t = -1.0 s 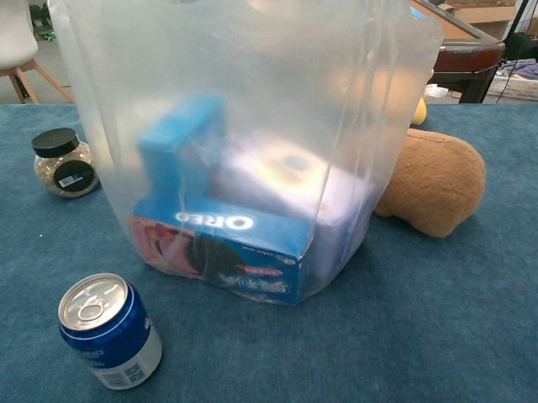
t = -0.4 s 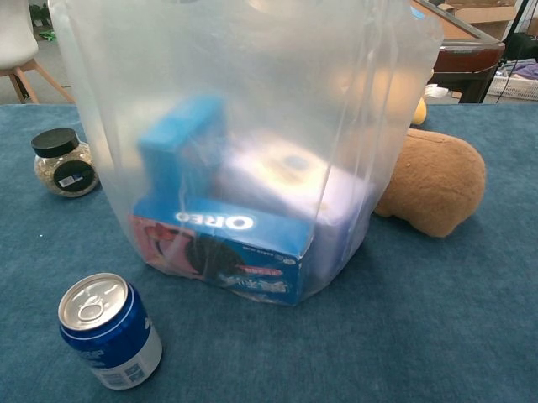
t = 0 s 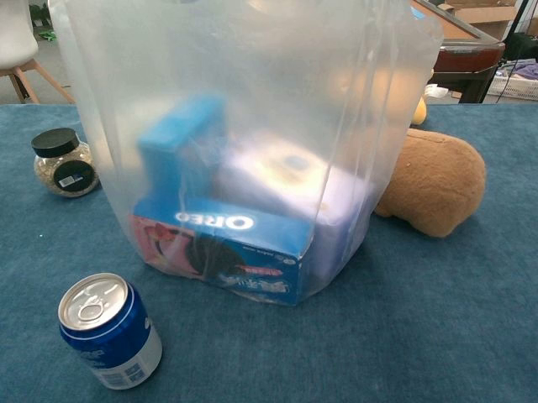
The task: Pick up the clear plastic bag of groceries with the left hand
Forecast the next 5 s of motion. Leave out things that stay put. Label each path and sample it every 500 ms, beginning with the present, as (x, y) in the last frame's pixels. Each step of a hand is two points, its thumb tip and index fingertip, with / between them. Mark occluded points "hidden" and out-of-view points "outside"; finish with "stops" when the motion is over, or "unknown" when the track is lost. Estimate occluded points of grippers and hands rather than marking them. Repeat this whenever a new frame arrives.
clear plastic bag of groceries: (250, 139) (250, 139) (250, 139) (250, 139) (255, 139) (261, 140) (267, 142) (270, 145) (275, 147) (282, 148) (274, 147)
left robot hand: outside outside outside outside outside (268, 13)/(310, 0) (285, 10)/(323, 0) (303, 13)/(331, 1) outside outside outside

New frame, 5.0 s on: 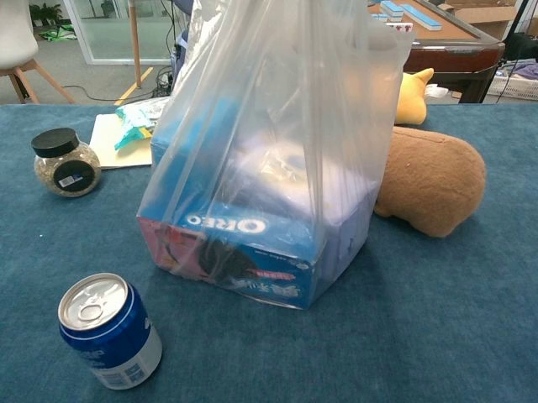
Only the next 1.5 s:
clear plastic bag of groceries: (274, 147) (254, 141) (254, 113) (183, 60)

